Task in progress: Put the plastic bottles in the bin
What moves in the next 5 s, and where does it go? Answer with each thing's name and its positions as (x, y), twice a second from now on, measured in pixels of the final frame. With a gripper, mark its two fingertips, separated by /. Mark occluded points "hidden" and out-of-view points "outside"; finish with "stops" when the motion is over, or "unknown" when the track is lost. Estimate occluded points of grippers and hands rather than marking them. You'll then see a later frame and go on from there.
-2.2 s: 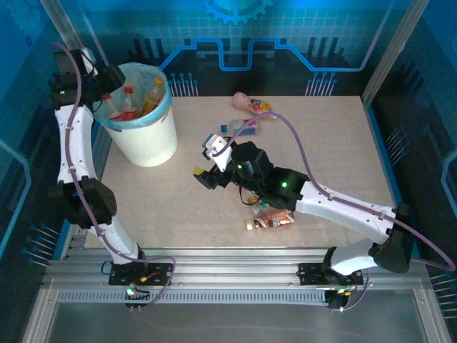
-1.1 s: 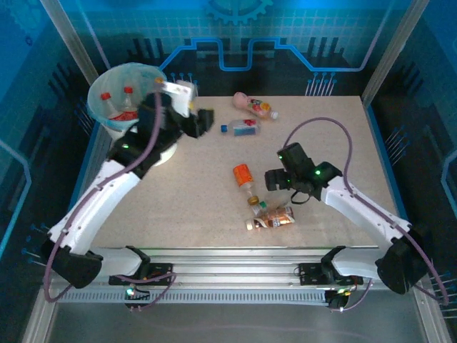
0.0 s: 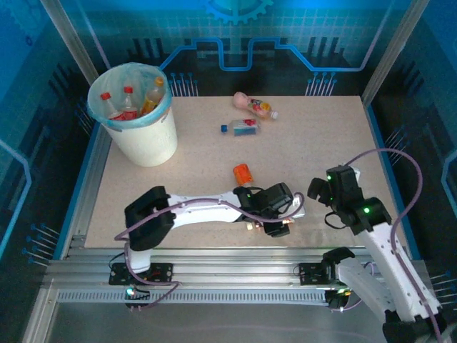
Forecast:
brown coffee bottle: (271, 219) (271, 219) (271, 219) (246, 194) (182, 133) (119, 72) (124, 79) (132, 91) (138, 106) (138, 106) hidden
robot's left gripper: (280, 210)/(285, 228) (288, 210)/(293, 226) (285, 215)/(289, 229) (288, 206)/(292, 220) (241, 119)/(254, 129) (103, 56)/(118, 50) (105, 67)/(120, 59) (100, 62)/(117, 54) (104, 74)/(121, 67) (122, 68)/(139, 62) (198, 79)/(217, 84)
robot's right gripper: (317, 186)/(344, 196) (320, 186)/(346, 196) (318, 187)/(343, 197) (321, 178)/(346, 188) (285, 153)/(310, 157) (205, 157)/(230, 149) (200, 157)/(225, 147) (199, 159)/(224, 149) (201, 160)/(226, 150) (231, 162)/(259, 157) (261, 181)/(289, 182)

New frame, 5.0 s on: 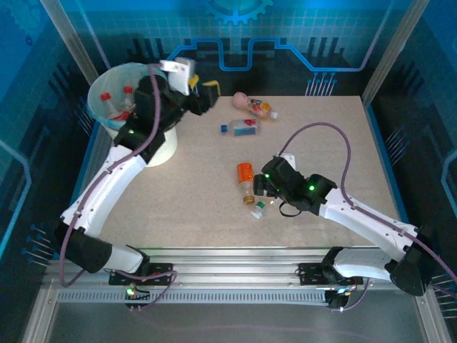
clear bottle with green band: (269, 197) (269, 197) (269, 197) (269, 197) (269, 197) (269, 195) (273, 149) (183, 69) (160, 81) (136, 93) (136, 93)
robot's left gripper: (197, 78)/(216, 83) (247, 131)/(262, 142) (255, 160)/(268, 172) (267, 176)/(281, 188) (269, 182)/(283, 193) (273, 181)/(283, 189) (275, 132)/(286, 139) (173, 52)/(188, 53) (104, 48)/(118, 44) (97, 61)/(119, 53) (105, 62)/(123, 56)
robot's right gripper: (261, 181)/(289, 182) (267, 189)/(294, 191) (273, 195)/(298, 197) (300, 193)/(324, 202) (303, 200)/(327, 211) (302, 199)/(327, 209) (298, 170)/(321, 179) (217, 145)/(241, 136) (161, 156)/(182, 139) (159, 157)/(181, 139) (176, 155)/(199, 141)

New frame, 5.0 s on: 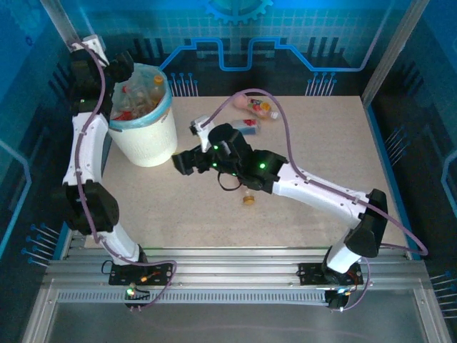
clear bottle with green band: (136, 93) (139, 102) (139, 104) stops
bottle with orange label: (246, 181) (246, 181) (246, 181) (246, 181) (246, 181) (242, 172) (231, 159) (204, 130) (176, 100) (145, 78) (125, 88)
robot's left gripper: (106, 62)/(124, 56) (134, 92)/(143, 88) (122, 79)/(141, 73) (164, 114)/(187, 119) (173, 124)/(194, 131) (178, 125)/(198, 127) (210, 131)/(225, 136) (223, 141)/(232, 146) (214, 121)/(224, 125) (118, 65)/(134, 64) (112, 90)/(129, 88)
robot's right gripper: (177, 155)/(200, 141) (203, 150)/(228, 141) (228, 148)/(255, 143) (237, 172)/(262, 168) (238, 186)/(257, 184) (239, 180)/(253, 177) (226, 168)/(237, 162) (224, 168)/(236, 159) (221, 163)/(242, 150) (201, 156)/(220, 141) (194, 168)/(212, 149)

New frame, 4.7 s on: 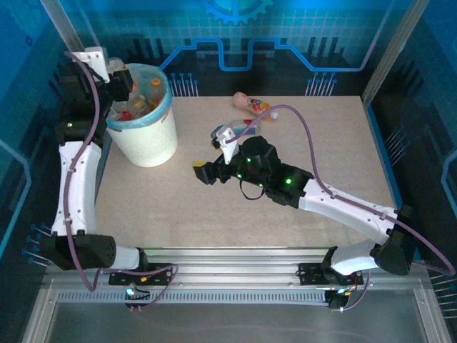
bottle with orange label: (124, 81) (127, 95) (131, 95) (134, 88) (127, 89) (119, 100) (118, 112) (118, 114) hidden hidden (117, 117)
robot's left gripper: (108, 73)/(124, 72) (118, 98)/(136, 96) (127, 101)/(141, 99) (132, 93)/(148, 91) (125, 89)/(140, 86) (110, 103)/(126, 100) (105, 97)/(128, 94) (126, 110)/(142, 108) (163, 98)/(179, 106) (199, 113)/(213, 127) (216, 122)/(228, 137)
robot's right gripper: (195, 163)/(213, 145) (193, 172)/(210, 153) (189, 176)/(206, 156) (187, 175)/(203, 155) (186, 175)/(202, 154) (184, 176)/(200, 155) (175, 177)/(190, 154) (178, 178)/(194, 156) (211, 148)/(233, 138) (246, 128)/(272, 128) (245, 120)/(269, 122)

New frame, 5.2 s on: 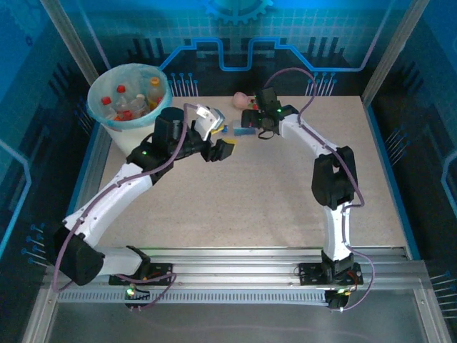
water bottle with blue cap: (241, 128) (241, 128) (240, 127) (239, 133) (239, 143) (239, 154) (238, 155) stops
robot's left gripper: (223, 127)/(235, 142) (229, 132)/(241, 146) (228, 132)/(241, 147) (226, 133)/(239, 148) (222, 132)/(237, 147) (215, 134)/(231, 149) (221, 128)/(238, 139) (231, 138)/(249, 144) (218, 147)/(237, 143) (224, 150)/(240, 143) (228, 148)/(243, 142)
robot's right gripper: (248, 120)/(271, 122) (245, 121)/(268, 124) (238, 120)/(259, 123) (234, 122)/(254, 125) (232, 133)/(252, 135) (236, 151)/(257, 152) (258, 144)/(281, 146) (287, 149)/(311, 154) (283, 150)/(307, 155) (281, 155)/(304, 159) (280, 155)/(302, 160)

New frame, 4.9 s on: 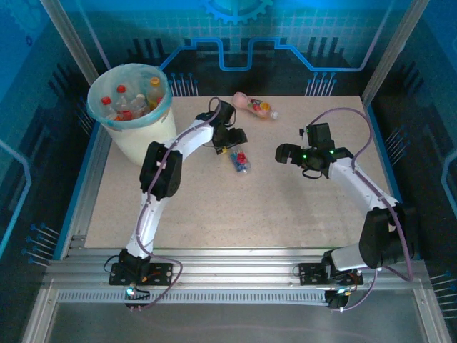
water bottle with blue cap: (239, 158) (235, 159) (232, 161) (230, 160) (229, 159) (228, 159) (228, 159) (229, 156) (231, 147) (195, 121) (134, 86)
robot's left gripper: (227, 150)/(242, 143) (228, 148)/(243, 143) (229, 148)/(239, 147) (232, 124)/(242, 123) (236, 133)/(249, 135) (238, 142)/(248, 147) (238, 145)/(245, 150) (237, 145)/(243, 149) (239, 139)/(244, 143) (219, 60)/(227, 63) (95, 39)/(104, 36)
robot's right gripper: (280, 155)/(303, 160) (278, 156)/(300, 161) (277, 154)/(299, 159) (275, 151)/(298, 156) (272, 154)/(295, 158) (271, 160)/(295, 163) (270, 166)/(294, 169) (270, 166)/(294, 169) (269, 163)/(292, 166) (245, 142)/(270, 138) (180, 159)/(201, 139)

